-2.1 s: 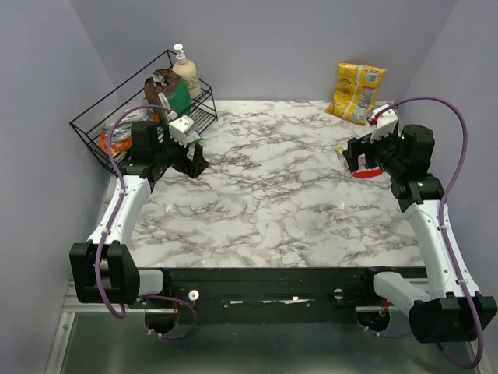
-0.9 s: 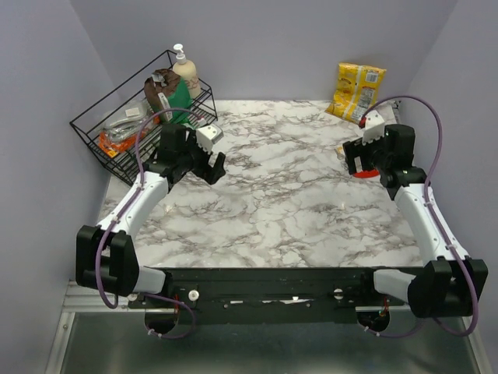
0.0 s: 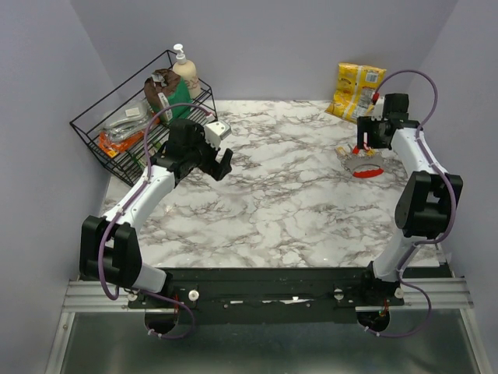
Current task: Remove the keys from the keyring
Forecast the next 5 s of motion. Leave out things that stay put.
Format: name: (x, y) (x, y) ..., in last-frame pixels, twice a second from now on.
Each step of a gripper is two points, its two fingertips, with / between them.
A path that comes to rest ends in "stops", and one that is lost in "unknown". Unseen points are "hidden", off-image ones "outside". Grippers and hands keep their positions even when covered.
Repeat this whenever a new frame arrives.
red-handled metal keyring with keys: (361, 163) (361, 163) (361, 163) (361, 163) (361, 163) (361, 163) (361, 163) (361, 164) (352, 168) (329, 171) (306, 175)
robot's right gripper: (359, 147)/(380, 146) (363, 153)/(376, 154) (370, 150)/(382, 151) (369, 153)/(379, 155) (370, 152)/(378, 153) (370, 151)/(378, 152) (367, 153)/(375, 154) (365, 154)/(371, 155) (356, 161)/(364, 161) (352, 165)/(352, 165) (330, 160)/(330, 160)

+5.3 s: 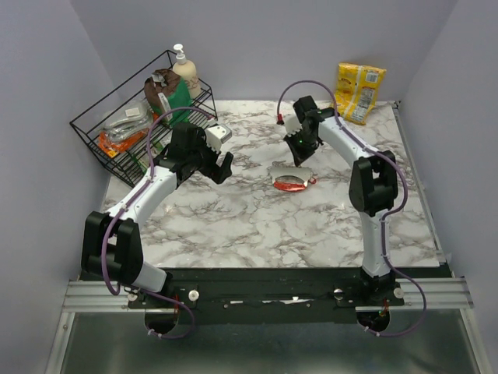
red-handled metal keyring with keys: (291, 177) (268, 196) (268, 197) (268, 197) (268, 197) (268, 197) (268, 197) (264, 200) (259, 203) (254, 206) (252, 207)
robot's right gripper: (296, 165)/(296, 165) (272, 188)/(275, 185) (279, 184)/(288, 172) (290, 183)/(297, 175) (286, 192)/(292, 182) (280, 189)/(284, 180) (281, 193)/(284, 185) (281, 193)/(282, 189) (275, 202)/(276, 200) (273, 199)/(274, 195) (272, 199)/(273, 195)

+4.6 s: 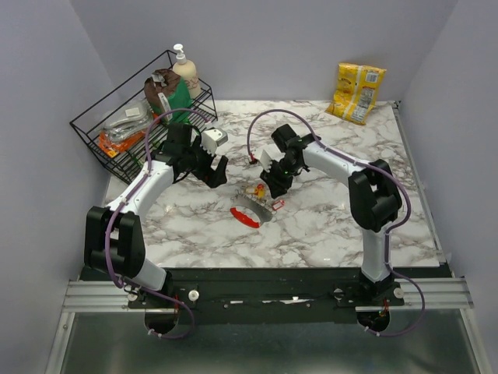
robot's left gripper: (211, 166)/(227, 181) (212, 167)/(227, 181) (212, 167)/(227, 181) (212, 169)/(227, 182) (212, 169)/(228, 183) (212, 169)/(228, 183) (214, 169)/(229, 183) (229, 167)/(242, 182) (245, 177)/(255, 190) (254, 179)/(262, 192) (257, 181)/(263, 193)
robot's right gripper: (272, 198)/(273, 193) (271, 201)/(273, 197) (269, 206)/(270, 201) (267, 209)/(267, 205) (267, 208)/(267, 206) (267, 207)/(267, 207) (267, 202)/(267, 202) (269, 200)/(269, 200) (267, 199)/(267, 199) stops

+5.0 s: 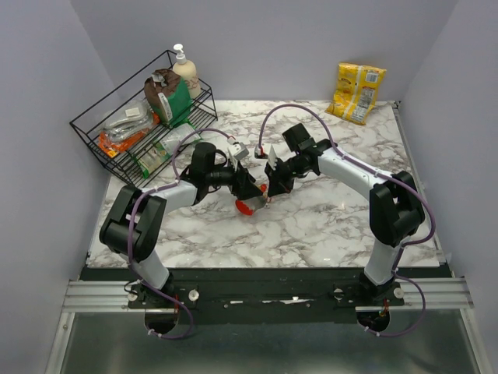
red-handled metal keyring with keys: (252, 202) (252, 202) (252, 202) (253, 202) (253, 202) (254, 202) (264, 202) (271, 196) (275, 188) (275, 183) (275, 181)
robot's left gripper: (256, 181)/(263, 193) (262, 188)/(265, 194) (264, 192)/(266, 197) (265, 193)/(267, 197) (267, 194)/(268, 196) (267, 196)/(267, 196) (270, 195)/(270, 195) (274, 180)/(274, 180) (278, 171)/(278, 171) (278, 162)/(278, 162) (279, 162)/(279, 162)
robot's right gripper: (268, 195)/(268, 195) (268, 195)/(268, 195) (268, 195)/(268, 195) (269, 195)/(269, 195) (269, 196)/(269, 196) (270, 196)/(270, 196) (270, 199)/(272, 188) (285, 184)/(285, 170) (289, 180)/(290, 164) (288, 179)/(288, 163) (285, 177)/(284, 164)

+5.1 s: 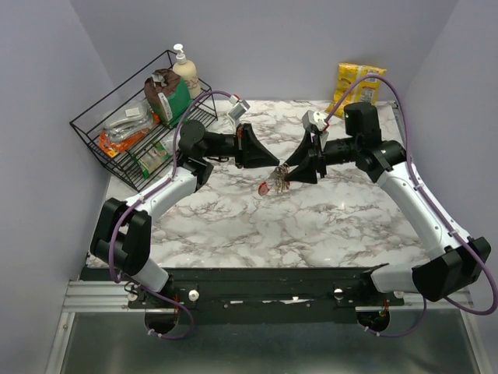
red-handled metal keyring with keys: (275, 181) (274, 180) (274, 180) (275, 182) (277, 182) (275, 182) (275, 183) (278, 181) (287, 171) (295, 171) (289, 181)
robot's right gripper: (284, 178)/(283, 166) (282, 177)/(282, 168) (285, 173)/(285, 168) (286, 172)/(287, 167) (285, 170)/(286, 167) (284, 166)/(285, 164) (281, 168)/(282, 165) (282, 164)/(282, 164) (291, 153)/(291, 153) (301, 151)/(301, 151) (298, 156)/(298, 156)

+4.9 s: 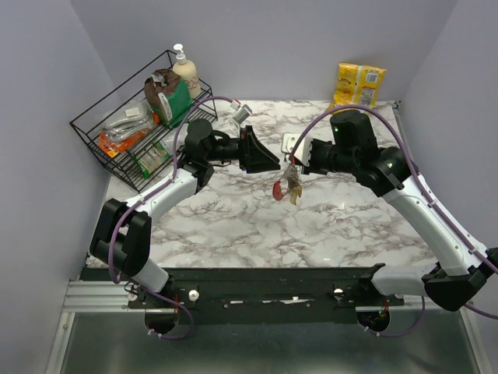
red-handled metal keyring with keys: (289, 185) (291, 174) (291, 177) (292, 178) (293, 178) (290, 191) (287, 192) (294, 179) (297, 187) (295, 186) (293, 184)
robot's left gripper: (280, 160)/(281, 166) (279, 159)/(281, 166) (279, 160)/(281, 166) (280, 157)/(281, 163) (279, 154)/(282, 160) (281, 149)/(284, 156) (291, 157)/(293, 164) (293, 158)/(294, 165) (295, 162)/(296, 167) (296, 165)/(296, 167) (296, 167)/(296, 167)
robot's right gripper: (297, 156)/(297, 156) (305, 151)/(305, 151) (306, 152)/(306, 152) (305, 152)/(305, 152) (306, 155)/(306, 155) (300, 168)/(300, 168) (299, 171)/(299, 171) (302, 160)/(302, 160) stops

